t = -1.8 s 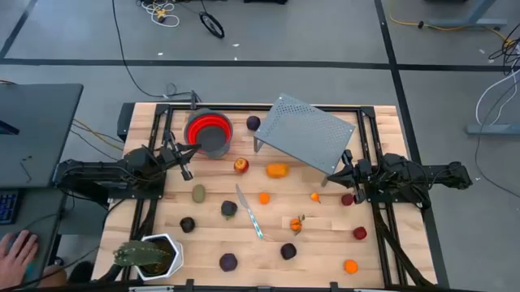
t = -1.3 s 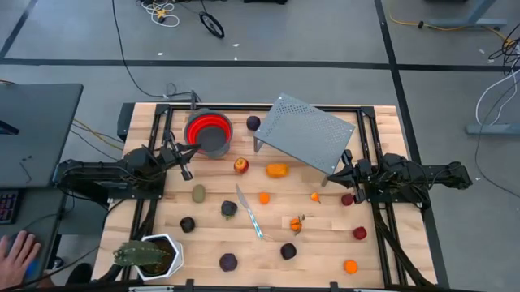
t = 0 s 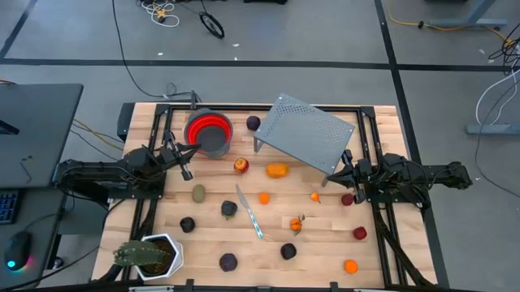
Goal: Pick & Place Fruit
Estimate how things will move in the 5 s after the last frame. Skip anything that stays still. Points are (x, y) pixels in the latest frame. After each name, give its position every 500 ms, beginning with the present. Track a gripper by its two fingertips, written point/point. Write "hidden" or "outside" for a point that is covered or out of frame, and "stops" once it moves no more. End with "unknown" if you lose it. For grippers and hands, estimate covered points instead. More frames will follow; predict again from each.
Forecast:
robot's left gripper: (202, 145)/(202, 146) (202, 145)/(202, 146) (202, 145)/(202, 146) (203, 149)/(203, 150) (200, 145)/(200, 146) (201, 145)/(202, 145) (213, 148)/(213, 149) (201, 156)/(202, 164) (205, 146)/(208, 158) (204, 150)/(206, 161) (206, 151)/(207, 158)
robot's right gripper: (328, 178)/(328, 178) (328, 178)/(328, 178) (328, 178)/(328, 178) (328, 178)/(328, 178) (331, 175)/(331, 175) (331, 163)/(331, 163) (331, 161)/(332, 160) (329, 163)/(329, 163) (327, 166)/(327, 165) stops

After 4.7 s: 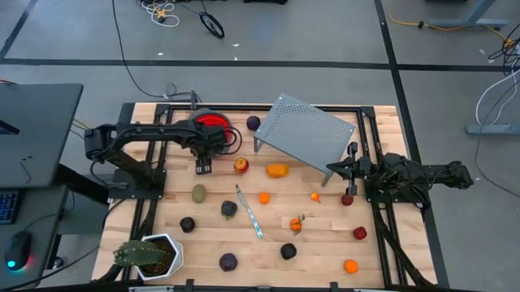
red and gray colander: (209, 133) (208, 132) (209, 125) (227, 101) (263, 104) (278, 109) (284, 113) (288, 116) stops
robot's left gripper: (206, 150)/(207, 160) (208, 152)/(208, 155) (206, 144)/(206, 145) (224, 120)/(224, 121) (254, 126)/(253, 128) (264, 129)/(264, 131) (263, 132)/(263, 134) (271, 131)/(270, 132) stops

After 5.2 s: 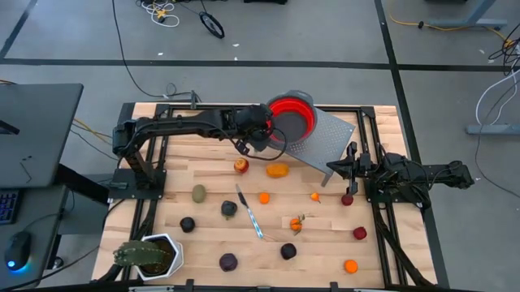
red-yellow apple: (241, 165) (241, 165) (241, 165) (241, 165) (241, 165) (241, 165) (241, 165) (241, 165) (239, 163) (239, 162) (248, 145)
robot's left gripper: (268, 128)/(266, 132) (270, 122)/(265, 130) (263, 115)/(260, 126) (246, 125)/(247, 137) (250, 139)/(251, 150) (244, 148)/(247, 158) (239, 146)/(245, 159) (238, 152)/(245, 168) (238, 153)/(246, 170) (236, 156)/(241, 166) (237, 140)/(242, 152)
robot's right gripper: (326, 165)/(326, 164) (326, 165)/(326, 164) (326, 165)/(326, 165) (327, 165)/(327, 164) (330, 155)/(330, 154) (325, 152)/(325, 151) (311, 158)/(311, 157) stops

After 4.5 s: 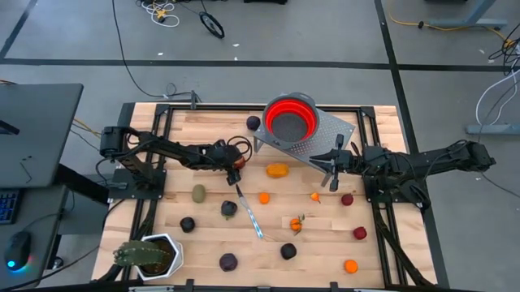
red-yellow apple: (239, 162) (248, 145) (258, 127) (267, 113) (283, 118) (300, 124) stops
robot's left gripper: (236, 156)/(241, 166) (237, 140)/(242, 152) (255, 107)/(261, 121) (269, 105)/(276, 119) (271, 107)/(278, 123) (264, 100)/(274, 118) (263, 130)/(267, 147) (250, 146)/(254, 161) (243, 149)/(248, 165) stops
robot's right gripper: (309, 160)/(310, 157) (309, 161)/(310, 158) (309, 159)/(310, 156) (309, 159)/(310, 156) (309, 159)/(310, 156) (309, 159)/(310, 156) (309, 164)/(309, 160) (308, 176)/(309, 169) (309, 200)/(311, 194) (315, 211)/(320, 201) (323, 213)/(328, 203)

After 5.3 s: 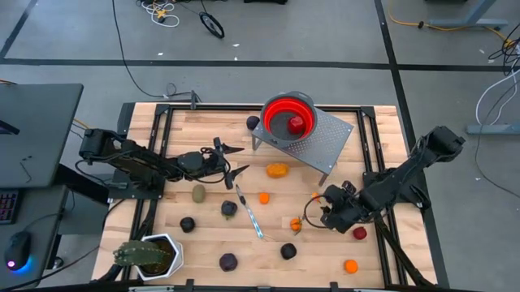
small orange pointed fruit: (315, 197) (315, 197) (315, 197) (315, 196) (306, 196) (297, 164) (289, 128) (283, 128) stops
robot's right gripper: (320, 208)/(326, 199) (317, 202)/(323, 192) (312, 200)/(319, 191) (310, 199)/(316, 192) (305, 204)/(308, 199) (292, 164)/(296, 158) (286, 125)/(292, 118) (288, 128)/(297, 116) (324, 192)/(326, 180) (341, 211)/(343, 198) (349, 210)/(351, 197)

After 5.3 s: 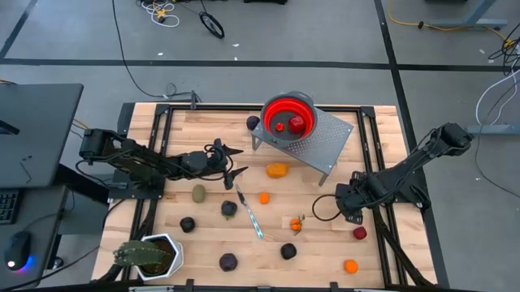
small orange pointed fruit: (279, 127) (279, 127) (279, 127) (279, 127) (279, 127) (279, 127) (279, 127) (284, 131) stops
dark red plum: hidden hidden hidden hidden (324, 194) (307, 152) (297, 118) (288, 116) (283, 119) stops
robot's right gripper: (347, 209)/(350, 193) (345, 210)/(350, 194) (341, 210)/(347, 196) (334, 218)/(337, 208) (316, 217)/(317, 207) (294, 157)/(301, 145) (289, 117)/(297, 107) (284, 109)/(294, 97) (282, 111)/(292, 99) (274, 145)/(280, 129) (279, 180)/(282, 164)

